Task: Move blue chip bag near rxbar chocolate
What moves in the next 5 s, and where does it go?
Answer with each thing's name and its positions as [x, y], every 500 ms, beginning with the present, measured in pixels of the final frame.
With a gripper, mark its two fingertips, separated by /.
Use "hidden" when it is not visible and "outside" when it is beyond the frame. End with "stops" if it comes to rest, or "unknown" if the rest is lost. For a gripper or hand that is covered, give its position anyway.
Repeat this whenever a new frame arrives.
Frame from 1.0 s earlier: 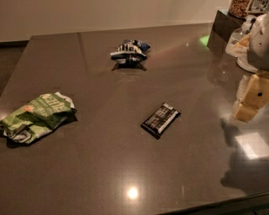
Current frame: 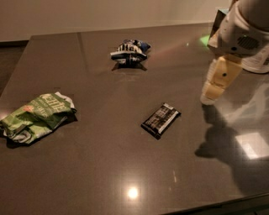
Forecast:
blue chip bag: [130, 53] [130, 53] [130, 53] [130, 53] [130, 53] [130, 53] [130, 53] [130, 53] [129, 53] [133, 54] [137, 56]
robot gripper with tan fingers: [206, 102]/[210, 43] [183, 85]/[196, 35] [167, 73]/[184, 31] [153, 68]/[171, 30] [142, 67]/[161, 32] [134, 67]/[152, 35] [129, 67]/[145, 38] [127, 65]/[140, 43] [129, 62]/[135, 50] [134, 60]/[139, 51] [140, 59]/[143, 52]

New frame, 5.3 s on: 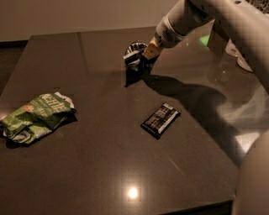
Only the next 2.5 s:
blue chip bag: [140, 57] [147, 66] [150, 74] [149, 79] [149, 85] [150, 89]
robot gripper with tan fingers: [144, 58]/[146, 53] [152, 66]/[154, 61] [156, 75]/[158, 69] [155, 79]/[157, 73] [153, 88]/[160, 67] [152, 96]/[164, 59]

